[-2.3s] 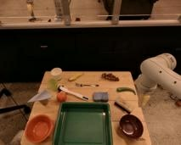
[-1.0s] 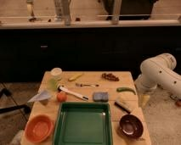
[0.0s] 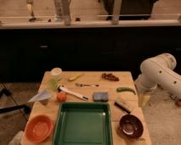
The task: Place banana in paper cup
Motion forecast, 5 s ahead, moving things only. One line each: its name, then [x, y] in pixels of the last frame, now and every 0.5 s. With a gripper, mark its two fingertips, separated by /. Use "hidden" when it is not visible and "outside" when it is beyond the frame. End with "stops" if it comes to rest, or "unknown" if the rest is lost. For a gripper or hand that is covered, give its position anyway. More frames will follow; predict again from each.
robot's right gripper: [140, 105]/[135, 85] [139, 103]/[133, 82] [125, 91]/[120, 72] [116, 89]/[111, 69] [116, 89]/[111, 70] [115, 88]/[110, 69] [108, 87]/[103, 69] [101, 86]/[95, 69] [98, 84]/[91, 69] [94, 85]/[87, 70] [93, 85]/[86, 70]

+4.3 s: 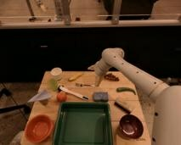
robot's right gripper: [96, 85]/[89, 70] [93, 85]/[86, 70] [93, 85]/[86, 70] [90, 83]/[83, 68] [89, 81]/[81, 67] [88, 81]/[80, 67] [85, 80]/[78, 67] [84, 80]/[76, 68] [84, 81]/[76, 69] [84, 82]/[76, 71] [84, 83]/[76, 72]

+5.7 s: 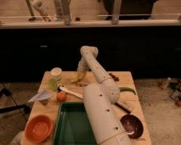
yellow banana: [77, 79] [78, 78] [78, 78] [77, 77] [76, 76] [74, 74] [70, 71] [65, 69] [61, 68] [58, 69] [56, 69]
robot's right gripper: [80, 79]/[79, 77] [81, 77]/[80, 77] [81, 76]/[81, 75] [81, 75]/[80, 74] [78, 73]/[78, 72] [77, 72]/[77, 71] [73, 68]/[73, 68] [71, 66]/[70, 66] [66, 66]/[66, 65] [62, 66]/[61, 65] [60, 66]/[59, 65]

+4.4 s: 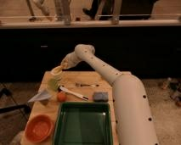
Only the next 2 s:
yellow banana: [58, 69] [56, 69] [54, 69] [52, 70] [53, 70]
robot's right gripper: [63, 66]/[62, 65] [60, 66]/[60, 65] [58, 67]/[57, 66] [57, 68]/[55, 66] [60, 72]/[52, 63]

